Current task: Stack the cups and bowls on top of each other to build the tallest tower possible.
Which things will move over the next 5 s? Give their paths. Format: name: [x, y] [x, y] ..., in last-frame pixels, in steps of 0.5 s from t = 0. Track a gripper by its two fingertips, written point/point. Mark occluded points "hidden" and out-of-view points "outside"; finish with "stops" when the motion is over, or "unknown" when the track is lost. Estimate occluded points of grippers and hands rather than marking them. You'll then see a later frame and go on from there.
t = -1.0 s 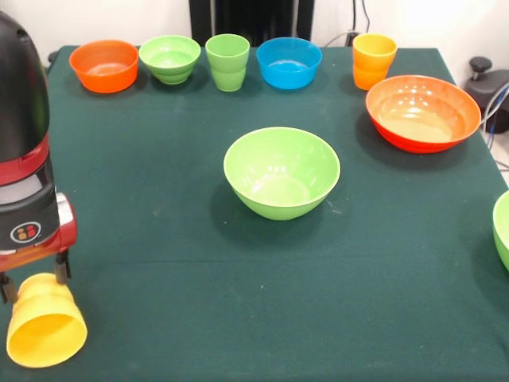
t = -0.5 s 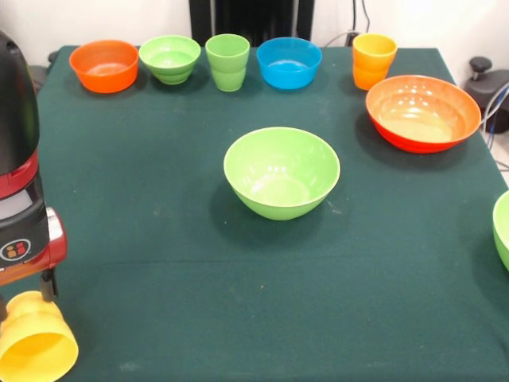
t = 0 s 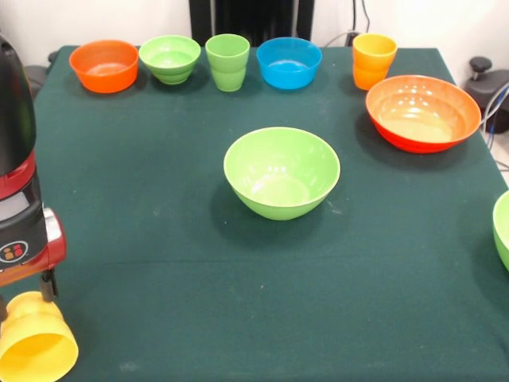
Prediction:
yellow plastic cup: [37, 339] [40, 338] [57, 338] [68, 335] [65, 336] [54, 339] stops
robot gripper: [2, 319]/[48, 300] [8, 316]/[50, 298] [36, 305]/[54, 298] [68, 278]/[79, 274] [76, 258]/[86, 255] outside outside outside outside outside outside

